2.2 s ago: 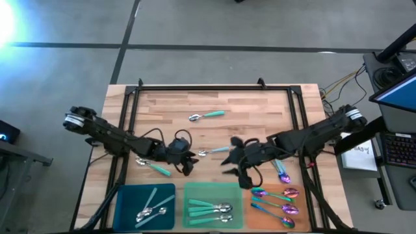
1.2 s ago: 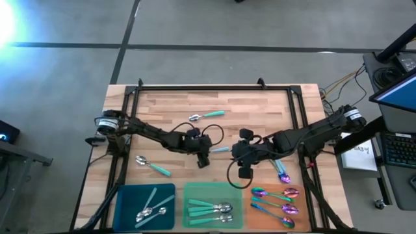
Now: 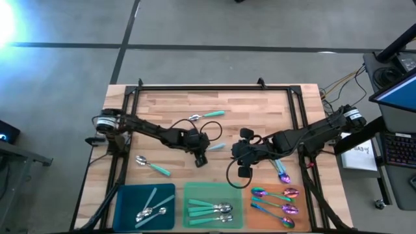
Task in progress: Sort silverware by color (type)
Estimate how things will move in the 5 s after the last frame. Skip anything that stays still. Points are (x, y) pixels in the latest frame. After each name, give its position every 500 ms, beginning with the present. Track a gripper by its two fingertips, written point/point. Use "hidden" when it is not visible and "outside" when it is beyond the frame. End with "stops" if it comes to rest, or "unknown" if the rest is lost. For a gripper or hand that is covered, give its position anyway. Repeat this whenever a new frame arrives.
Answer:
blue-handled spoon: (209, 149) (201, 162) (160, 196) (147, 211) stops
robot's left gripper: (206, 151)/(206, 151) (195, 164)/(195, 164) (155, 198)/(155, 198) (136, 208)/(136, 209) (148, 188)/(149, 191) (149, 169)/(150, 172) (152, 170)/(152, 173) (153, 164)/(154, 167) (159, 163)/(160, 166) stops

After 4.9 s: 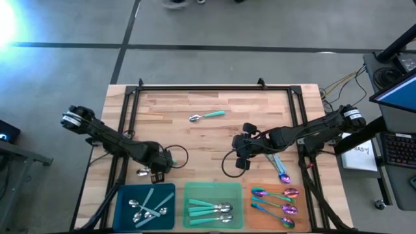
green-handled spoon: (157, 167) (169, 158) (182, 149) (196, 147) (202, 146) (205, 145) (207, 146) (215, 163) (222, 201) (223, 206) (224, 207)
robot's left gripper: (160, 164)/(160, 167) (166, 152)/(167, 154) (185, 144)/(186, 145) (198, 143)/(198, 144) (206, 143)/(207, 144) (208, 143)/(209, 144) (206, 141)/(209, 150) (195, 141)/(198, 149) (192, 141)/(195, 148) stops
robot's right gripper: (233, 149)/(234, 143) (232, 149)/(234, 143) (225, 148)/(227, 142) (209, 144)/(210, 138) (206, 142)/(207, 136) (206, 141)/(206, 138) (206, 141)/(206, 138) (214, 163)/(214, 161) (218, 203)/(217, 200) (219, 205)/(219, 203) (227, 205)/(226, 195)

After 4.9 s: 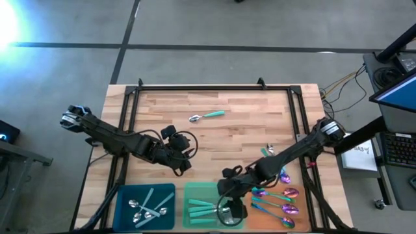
robot's right gripper: (223, 207)/(221, 197) (241, 196)/(240, 186) (255, 159)/(257, 150) (265, 148)/(268, 140) (271, 158)/(274, 151) (268, 163)/(271, 156) (267, 164)/(271, 157) (262, 165)/(263, 158) (263, 163)/(264, 159) (267, 164)/(268, 161) (269, 163)/(269, 163)

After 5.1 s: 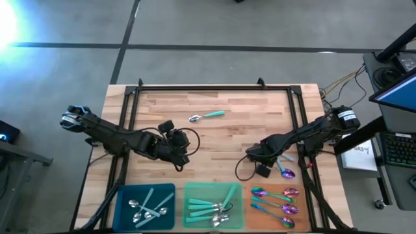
iridescent spoon: (276, 168) (263, 165) (263, 165) (263, 164) (263, 162) (263, 163) (268, 173) (275, 192) (276, 202) (276, 205) (276, 208)
robot's right gripper: (267, 164)/(267, 163) (254, 155)/(254, 155) (260, 163)/(260, 162) (261, 166)/(263, 162) (262, 163)/(263, 163) (260, 161)/(260, 161) (266, 174)/(266, 173) (273, 197)/(273, 196) (277, 204)/(277, 204) (276, 206)/(276, 203) (271, 199)/(271, 196)

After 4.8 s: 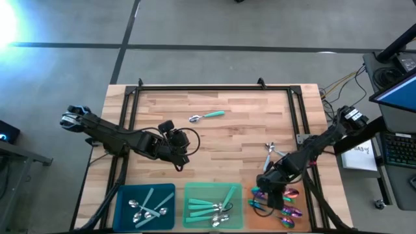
blue-handled spoon: (268, 158) (268, 158) (268, 158) (268, 158) (269, 158) (269, 157) (260, 153) (248, 151) (234, 150) (222, 148) (218, 149)
robot's left gripper: (186, 135)/(189, 142) (186, 135)/(189, 142) (182, 134)/(185, 141) (176, 133)/(178, 140) (174, 132)/(177, 140) (175, 133)/(178, 140) (184, 135)/(188, 142) (206, 139)/(209, 146) (221, 144)/(223, 152) (224, 143)/(227, 151) (226, 148)/(227, 150)
robot's right gripper: (273, 204)/(274, 200) (260, 180)/(261, 177) (268, 156)/(271, 153) (261, 158)/(267, 155) (264, 162)/(271, 160) (269, 161)/(272, 160) (263, 161)/(264, 161) (234, 144)/(234, 144) (226, 141)/(226, 141) (221, 148)/(221, 147) (219, 149)/(220, 148)

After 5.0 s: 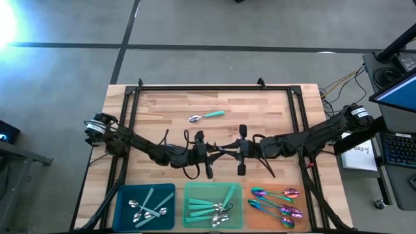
blue-handled spoon: (218, 149) (217, 150) (194, 162) (168, 180) (148, 196) (151, 201) stops
robot's left gripper: (226, 148)/(227, 150) (221, 149)/(222, 150) (195, 170)/(195, 171) (160, 203)/(161, 204) (139, 204)/(141, 208) (156, 186)/(160, 191) (162, 169)/(166, 173) (159, 163)/(163, 168) (161, 157)/(166, 162) (160, 152)/(165, 156) (162, 147)/(167, 151)
robot's right gripper: (219, 149)/(220, 148) (225, 148)/(226, 142) (235, 148)/(237, 143) (234, 138)/(236, 134) (234, 130)/(236, 126) (225, 120)/(227, 116) (225, 128)/(227, 121) (223, 118)/(224, 111) (218, 117)/(218, 111) (219, 117)/(219, 111) (220, 116)/(220, 114)

